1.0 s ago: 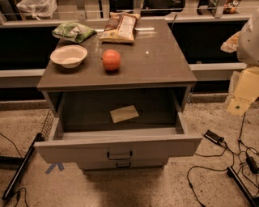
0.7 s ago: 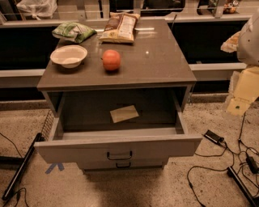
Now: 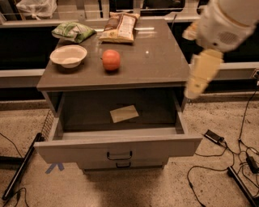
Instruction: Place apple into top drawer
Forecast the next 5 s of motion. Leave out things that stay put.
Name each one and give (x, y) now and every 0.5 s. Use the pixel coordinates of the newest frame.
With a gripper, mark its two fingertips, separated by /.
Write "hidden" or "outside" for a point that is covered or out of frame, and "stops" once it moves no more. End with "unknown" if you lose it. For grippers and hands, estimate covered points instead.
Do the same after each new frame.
red apple: (111, 60) (111, 60) (111, 60) (111, 60) (111, 60) (112, 60) (114, 57) (127, 58) (140, 59) (158, 78) (165, 99)
robot gripper with tan fingers: (190, 96)/(184, 36) (145, 73)/(139, 25) (115, 66)/(110, 25) (107, 70)/(106, 35) (106, 72)/(106, 42) (107, 71)/(107, 48) (112, 67)/(111, 52) (127, 69)/(125, 53) (142, 71)/(139, 53) (159, 90)/(156, 71) (167, 111)/(162, 92)

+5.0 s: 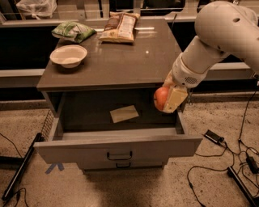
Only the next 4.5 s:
red apple: (165, 99) (156, 104) (148, 112) (143, 117) (142, 120) (142, 123) (141, 122) (141, 121) (142, 120) (141, 119)
robot gripper with tan fingers: (167, 111)/(162, 92) (157, 116)/(153, 98) (148, 122)/(146, 106) (143, 127)/(141, 111) (142, 130)/(141, 115) (141, 132)/(140, 117) (140, 132)/(140, 116) (140, 131)/(141, 113) (140, 131)/(143, 108) (140, 131)/(142, 108)

